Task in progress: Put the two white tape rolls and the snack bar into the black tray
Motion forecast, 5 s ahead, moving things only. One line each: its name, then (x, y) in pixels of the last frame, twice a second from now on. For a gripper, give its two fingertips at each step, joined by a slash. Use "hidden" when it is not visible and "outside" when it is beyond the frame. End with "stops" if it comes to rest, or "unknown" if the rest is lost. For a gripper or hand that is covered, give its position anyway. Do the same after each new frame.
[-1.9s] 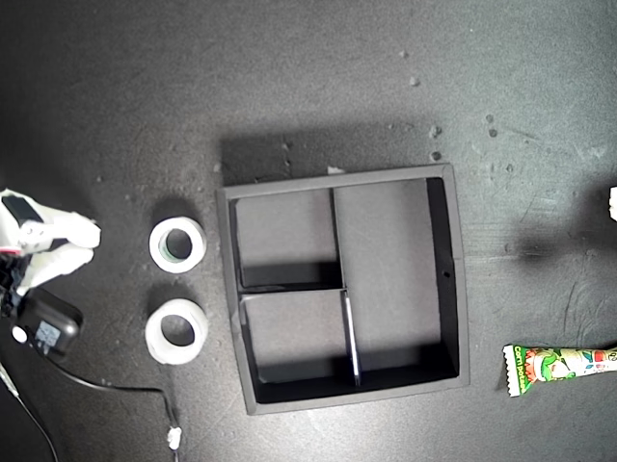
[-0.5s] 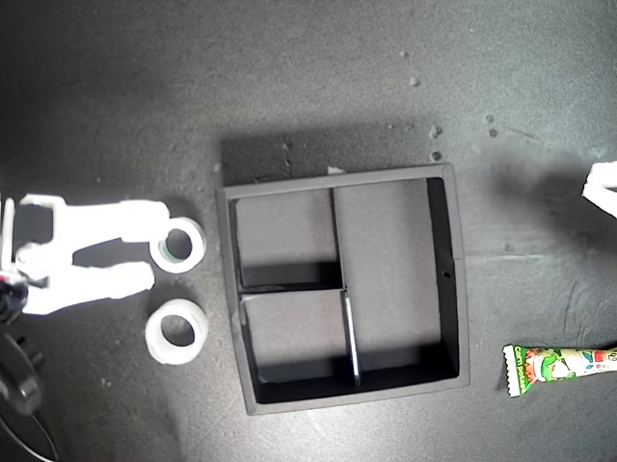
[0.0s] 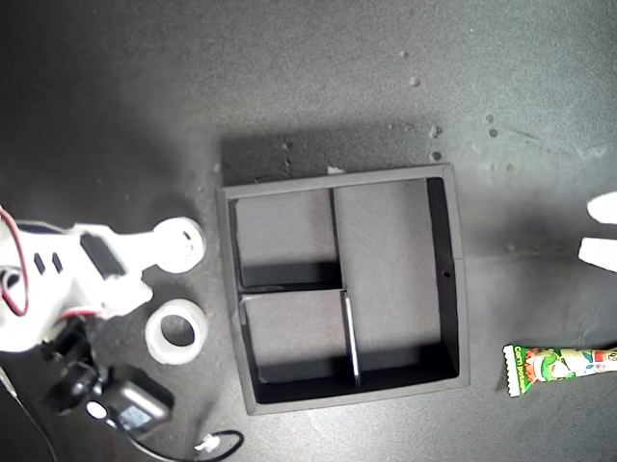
small white tape roll: (177, 244) (177, 244) (177, 244) (181, 243) (207, 265) (307, 355) (314, 347) (304, 352) stops
green wrapped snack bar: (596, 362) (596, 362) (596, 362) (596, 362) (596, 362) (596, 362) (596, 362) (595, 365) (601, 353) (606, 319) (573, 285)
left gripper: (191, 242)/(151, 292) (187, 256)/(151, 298) (184, 250)/(154, 270) (184, 246)/(157, 263) (209, 266)/(185, 278) (315, 359)/(289, 361) (318, 347)/(295, 358) (316, 342)/(285, 359) (296, 307)/(265, 337) (176, 330)/(154, 363) (137, 330)/(109, 371)
right gripper: (588, 207)/(579, 250) (581, 202)/(576, 246) (581, 203)/(576, 248) outside outside (545, 342)/(570, 414) (568, 329)/(585, 394) (573, 348)/(587, 378) (580, 337)/(587, 361) (591, 306)/(596, 329) (540, 280)/(561, 299)

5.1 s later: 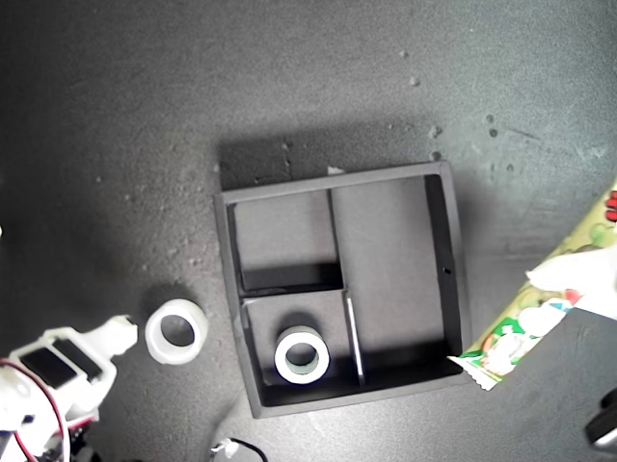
large white tape roll: (176, 331) (176, 331) (171, 327) (161, 313) (187, 287) (254, 249) (281, 237) stops
green wrapped snack bar: (564, 279) (494, 272) (460, 258) (435, 250) (408, 262) stops
left gripper: (134, 328)/(104, 371) (164, 336)/(132, 371) (175, 331)/(150, 355) (166, 317)/(148, 333) (193, 292)/(169, 309) (262, 254)/(233, 267) (253, 232)/(224, 247) (131, 222)/(119, 241) (88, 235)/(83, 254) (99, 239)/(94, 257) (99, 237)/(94, 254)
right gripper: (527, 275)/(551, 294) (454, 284)/(481, 298) (418, 275)/(448, 289) (391, 270)/(434, 286) (404, 306)/(453, 320) (507, 335)/(524, 351) outside outside (581, 218)/(581, 235) (590, 193)/(589, 209) (602, 183)/(601, 199)

